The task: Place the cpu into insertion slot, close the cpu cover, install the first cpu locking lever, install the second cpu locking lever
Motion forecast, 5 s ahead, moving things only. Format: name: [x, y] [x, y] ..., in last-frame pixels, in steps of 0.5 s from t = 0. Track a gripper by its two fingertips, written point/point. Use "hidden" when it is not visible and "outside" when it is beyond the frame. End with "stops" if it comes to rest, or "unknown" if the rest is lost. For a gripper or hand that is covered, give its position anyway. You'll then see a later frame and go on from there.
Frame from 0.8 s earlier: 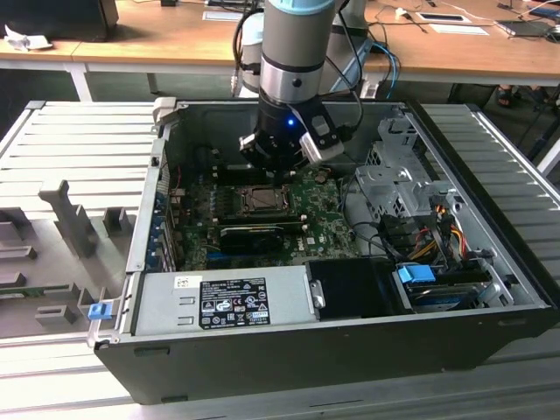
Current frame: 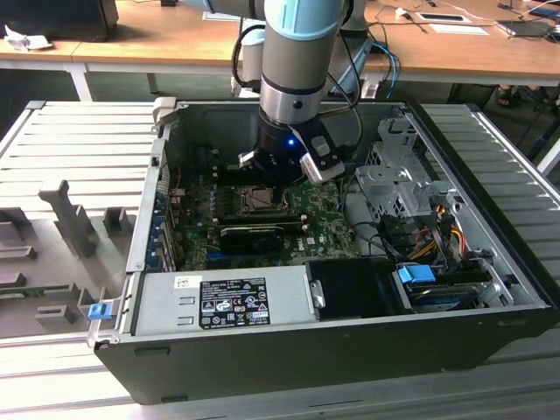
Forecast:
gripper: [276, 200]/[276, 200] [275, 204]/[275, 204] [264, 206]/[263, 206] [254, 210]/[254, 210] [252, 214]/[252, 214] [250, 215]/[249, 215] [247, 215]/[246, 215] stops

